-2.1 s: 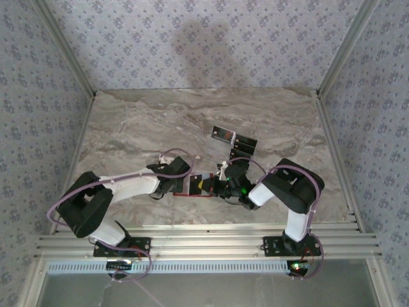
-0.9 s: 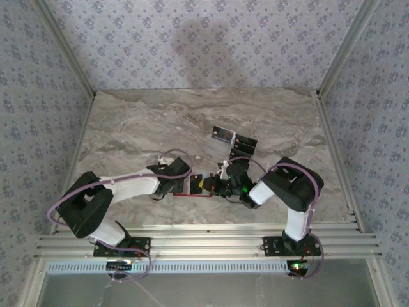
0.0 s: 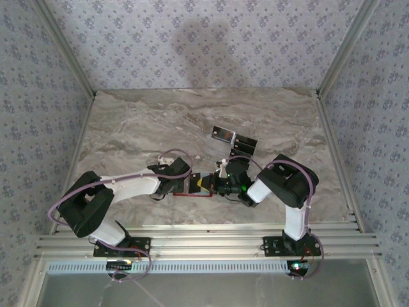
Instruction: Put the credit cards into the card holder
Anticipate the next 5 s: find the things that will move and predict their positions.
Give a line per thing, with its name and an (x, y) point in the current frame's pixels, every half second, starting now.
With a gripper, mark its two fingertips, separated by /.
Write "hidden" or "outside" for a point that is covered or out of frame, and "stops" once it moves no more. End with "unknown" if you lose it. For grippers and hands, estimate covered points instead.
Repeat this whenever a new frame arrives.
robot's left gripper: (152, 183)/(175, 183) (152, 183)/(175, 183) (152, 182)/(175, 183) (147, 177)/(170, 175) (148, 182)/(170, 181) stops
robot's right gripper: (199, 183)/(199, 184) (197, 184)/(197, 184) (193, 177)/(200, 182) (197, 178)/(208, 181) (205, 178)/(206, 178) (210, 183)/(211, 182) (206, 180)/(206, 180) (200, 182)/(200, 182) (206, 184)/(206, 184) (210, 180)/(210, 180) (203, 182)/(203, 182)

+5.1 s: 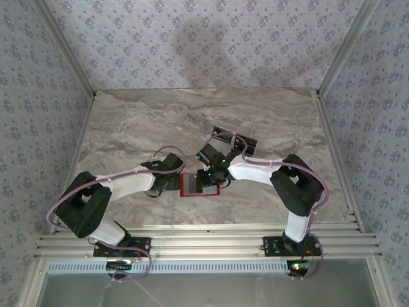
black credit card: (196, 184) (193, 184) (191, 184) (190, 184) (190, 184) (190, 184) (189, 184) (187, 185) (187, 184) (191, 183) (193, 183)
robot's right gripper: (203, 182)/(203, 182) (202, 182)/(202, 182) (196, 183)/(196, 183) (196, 182)/(197, 182) (201, 185)/(202, 185) (200, 185)/(200, 185) (198, 187)/(199, 187) (193, 188)/(194, 188) (200, 186)/(201, 186) (201, 182)/(201, 182) (201, 180)/(202, 180)

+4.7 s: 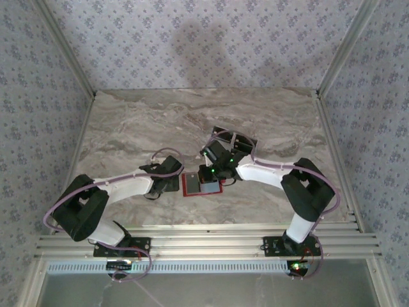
robot's left gripper: (149, 184)/(171, 183) (150, 184)/(172, 182) (151, 183)/(173, 182) (150, 183)/(173, 182) (159, 185)/(182, 185) (161, 185)/(183, 185) (161, 185)/(183, 185) (159, 184)/(182, 184) stops
robot's right gripper: (201, 178)/(201, 178) (202, 181)/(202, 181) (197, 182)/(198, 182) (194, 174)/(199, 173) (205, 177)/(214, 176) (206, 179)/(215, 178) (205, 183)/(214, 182) (200, 184)/(209, 183) (196, 182)/(206, 181) (198, 178)/(208, 176) (193, 181)/(203, 179)

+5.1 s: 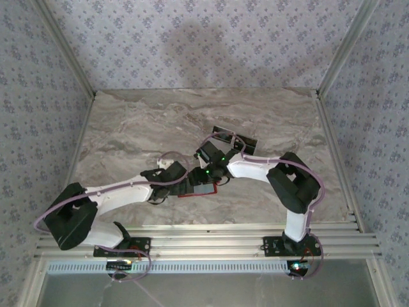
robot's left gripper: (157, 185)/(180, 184) (167, 186)/(188, 187) (177, 187)/(197, 191) (175, 188)/(197, 192) (178, 184)/(199, 187) (174, 186)/(196, 189) (172, 187)/(194, 189) (172, 188)/(193, 190) (170, 188)/(192, 190) (156, 180)/(178, 178) (146, 184)/(168, 181)

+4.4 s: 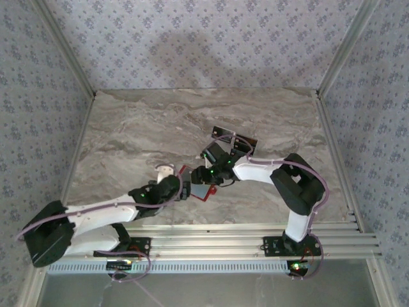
black credit card: (187, 177) (185, 179) (182, 180) stops
robot's left gripper: (163, 183)/(185, 183) (145, 183)/(167, 179) (148, 185)/(169, 182) (148, 188)/(169, 184) (157, 186)/(178, 185) (165, 190)/(186, 192) stops
robot's right gripper: (194, 180)/(204, 181) (193, 178)/(203, 179) (187, 177)/(197, 177) (180, 175)/(190, 175) (180, 176)/(190, 177) (180, 176)/(190, 177) (180, 176)/(190, 177) (180, 174)/(190, 174) (190, 179)/(201, 179) stops

